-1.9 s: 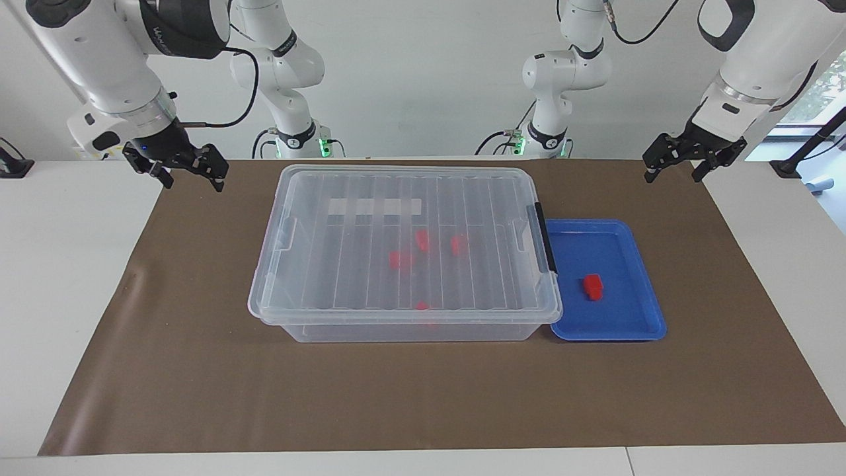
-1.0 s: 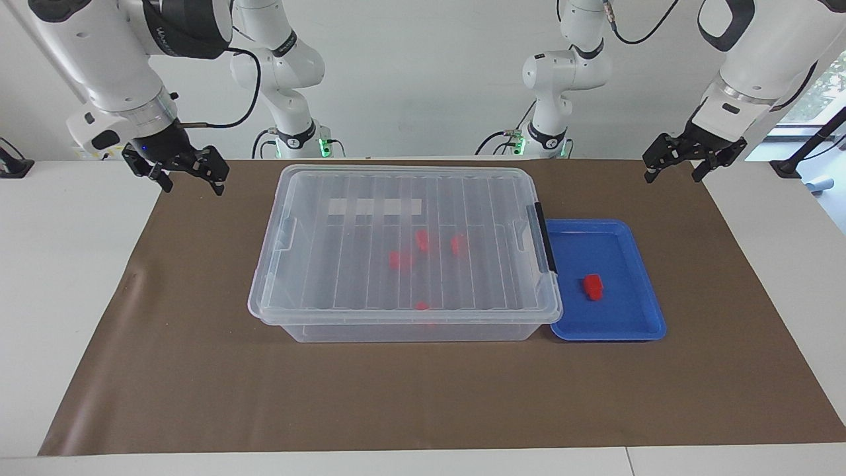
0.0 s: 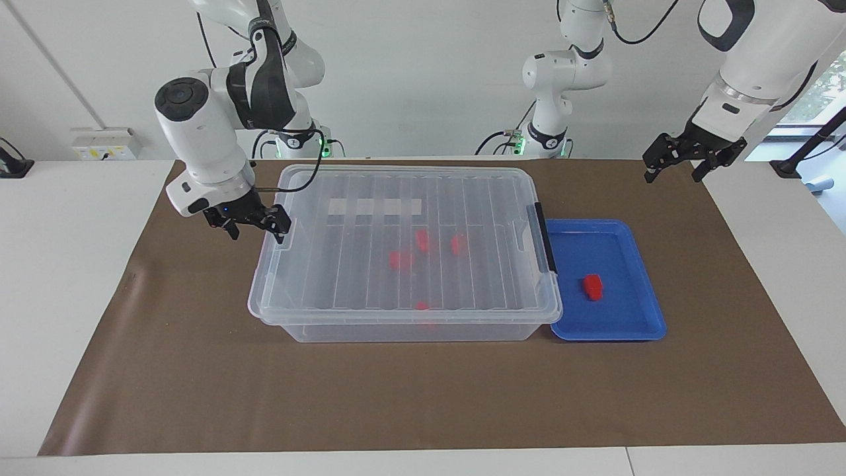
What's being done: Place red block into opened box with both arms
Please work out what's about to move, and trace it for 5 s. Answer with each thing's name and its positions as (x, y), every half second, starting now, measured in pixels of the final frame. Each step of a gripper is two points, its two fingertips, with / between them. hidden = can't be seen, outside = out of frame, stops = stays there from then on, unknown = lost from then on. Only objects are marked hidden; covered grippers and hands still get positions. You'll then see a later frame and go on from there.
clear plastic box lid: (406, 242) (406, 242) (394, 242) (369, 242) (338, 241) (327, 241) stops
red block: (594, 287) (594, 287) (594, 287) (594, 287) (594, 287) (594, 287) (596, 282) (609, 250) (607, 229) (551, 238) (491, 264)
robot's left gripper: (654, 177)/(698, 175) (653, 177)/(697, 175) (641, 188)/(685, 187) (619, 220)/(660, 220) (591, 258)/(628, 259) (576, 281)/(609, 282) (592, 287)/(605, 287) (609, 260)/(623, 260) (589, 223)/(605, 224) (507, 229)/(522, 232) (485, 263)/(499, 265)
robot's right gripper: (239, 236)/(280, 240) (233, 238)/(274, 241) (217, 241)/(258, 242) (190, 244)/(233, 242) (164, 244)/(207, 240) (149, 242)/(193, 237) (148, 242)/(192, 237) (138, 213)/(186, 208) (155, 189)/(204, 185) stops

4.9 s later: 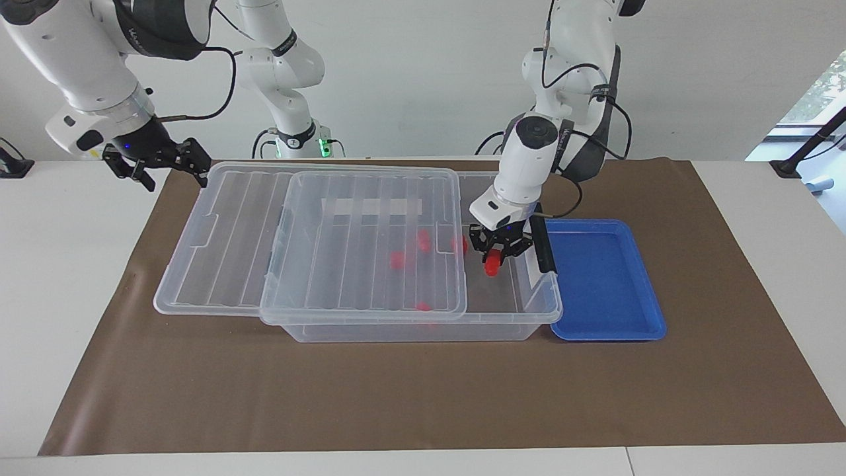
clear plastic box lid: (321, 241) (321, 241) (321, 241) (321, 241) (324, 241) (324, 241) (324, 241) (324, 241) (324, 241) (324, 241) (345, 241)
red block: (492, 263) (488, 271) (485, 282) stops
robot's left gripper: (487, 260)/(500, 262) (478, 277)/(491, 279) (477, 279)/(497, 282) (475, 270)/(511, 274) (483, 240)/(522, 244) (524, 206)/(565, 206) (592, 213)/(635, 213) (628, 199)/(674, 199) (627, 196)/(673, 196) (648, 194)/(692, 194) (648, 182)/(693, 182)
robot's right gripper: (154, 187)/(203, 183) (153, 187)/(202, 183) (153, 187)/(201, 183) (152, 186)/(201, 183) (152, 186)/(201, 183) (150, 187)/(199, 184) (145, 201)/(164, 200) (146, 228)/(147, 228) (162, 237)/(162, 237) (178, 240)/(178, 240) (200, 243)/(200, 243)

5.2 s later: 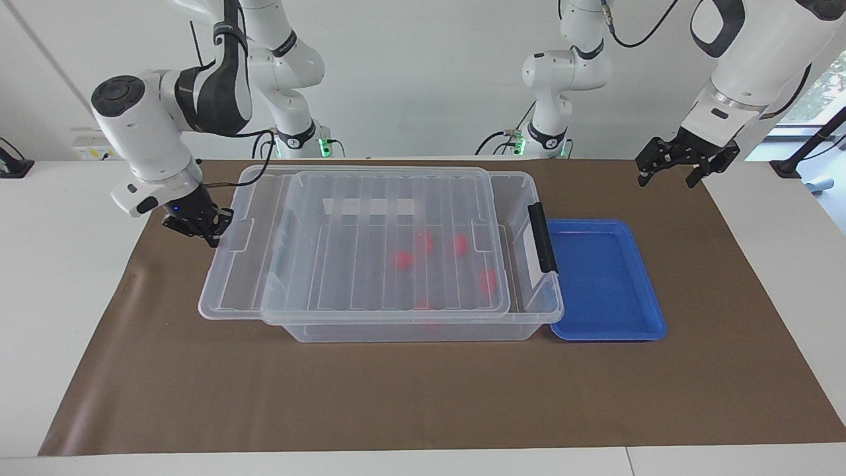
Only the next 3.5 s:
clear plastic box lid: (361, 241) (385, 241) (396, 241) (404, 242) stops
robot's right gripper: (213, 244)/(214, 243) (240, 244)/(241, 244) (249, 243)/(250, 243) (260, 242)/(260, 242) (253, 233)/(254, 233) (197, 183)/(206, 184) (169, 178)/(213, 181) (169, 179)/(216, 181)

